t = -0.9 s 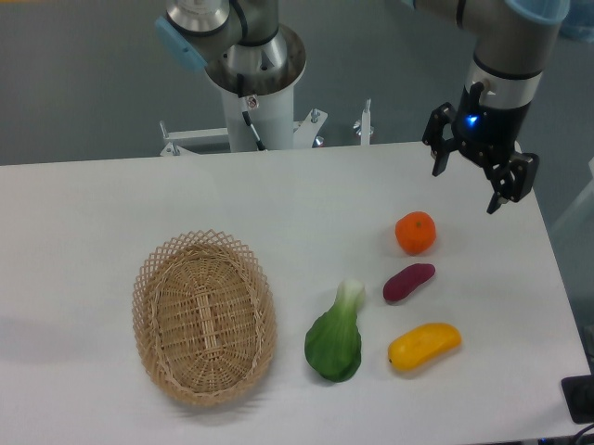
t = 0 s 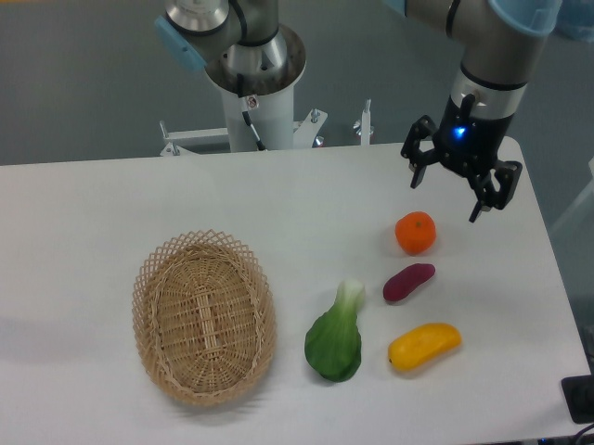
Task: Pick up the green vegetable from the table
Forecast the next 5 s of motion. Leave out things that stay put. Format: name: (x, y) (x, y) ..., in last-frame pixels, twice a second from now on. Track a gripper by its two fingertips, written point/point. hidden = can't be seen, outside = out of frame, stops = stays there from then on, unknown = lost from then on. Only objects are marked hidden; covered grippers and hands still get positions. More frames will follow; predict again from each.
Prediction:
green bok choy: (335, 337) (335, 337) (335, 337) (335, 337) (335, 337) (335, 338) (337, 339) (344, 341) (351, 344) (347, 335) (348, 313)
gripper: (473, 217)/(419, 186) (445, 233)/(391, 207) (397, 274)/(348, 251) (385, 297)/(340, 275) (375, 301)/(332, 280) (373, 305)/(331, 284) (366, 303)/(345, 292) (369, 305)/(355, 298) (376, 301)/(364, 296) (377, 296)/(362, 290) (378, 271)/(362, 265)

